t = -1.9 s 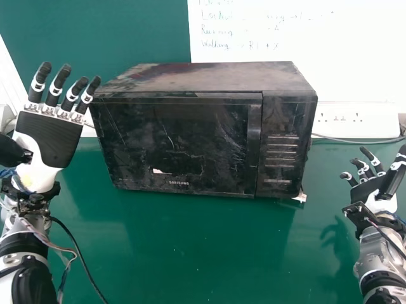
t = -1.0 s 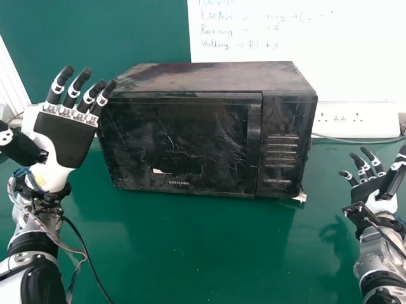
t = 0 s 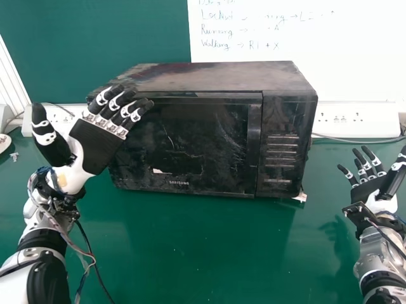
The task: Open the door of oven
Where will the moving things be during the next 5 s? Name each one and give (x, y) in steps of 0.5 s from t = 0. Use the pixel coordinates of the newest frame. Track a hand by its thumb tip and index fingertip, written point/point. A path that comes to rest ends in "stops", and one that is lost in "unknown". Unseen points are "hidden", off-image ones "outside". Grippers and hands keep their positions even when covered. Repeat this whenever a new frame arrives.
left robot hand: (36, 104)/(122, 87) (54, 105)/(138, 85) (79, 104)/(157, 91) (106, 103)/(176, 98) (126, 103)/(191, 102) (144, 104)/(203, 105) (163, 107)/(216, 110) (181, 112)/(227, 118) (194, 115)/(234, 123) (200, 115)/(235, 125) (210, 120)/(241, 131)
right robot hand: (405, 146)/(363, 146) (405, 145)/(365, 144) (405, 145)/(367, 144) (405, 145)/(368, 144) (405, 145)/(369, 144) stops

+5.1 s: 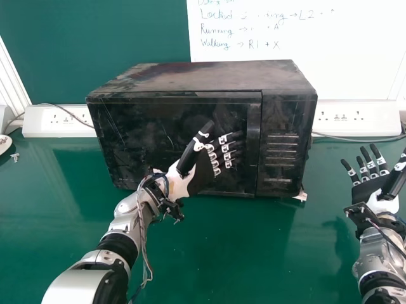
left robot hand: (212, 122)/(242, 133) (218, 120)/(249, 132) (226, 115)/(255, 129) (237, 116)/(263, 132) (245, 117)/(268, 133) (249, 117)/(271, 132) (253, 117)/(273, 132) (258, 119)/(273, 134) (259, 121)/(273, 136) (260, 124)/(273, 139) (260, 134)/(279, 147)

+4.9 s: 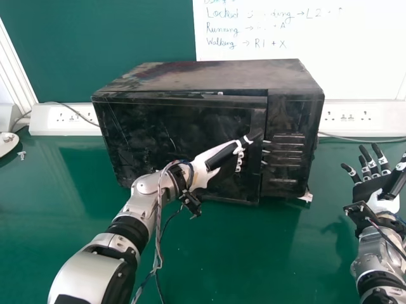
black microwave oven door: (182, 147) (183, 151) (180, 155) (175, 161) (169, 166) (164, 168) (159, 171) (154, 174) (149, 177) (142, 179) (134, 182)
left robot hand: (261, 131)/(278, 145) (256, 147)/(283, 156) (244, 156)/(277, 167) (218, 170)/(264, 183) (191, 174)/(248, 191) (173, 175)/(236, 194) (159, 177)/(224, 197) (144, 185)/(212, 205) (128, 192)/(199, 211) (103, 187)/(178, 206) (79, 183)/(156, 201)

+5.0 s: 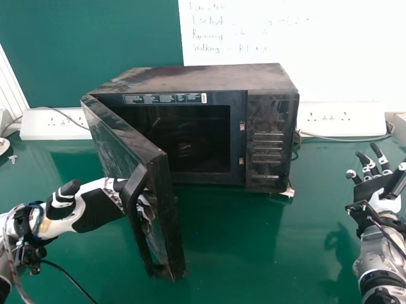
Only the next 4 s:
black microwave oven door: (134, 182) (134, 194) (132, 195) stops
left robot hand: (79, 183)/(156, 201) (80, 138)/(115, 144) (79, 129)/(107, 132) outside outside outside outside outside outside

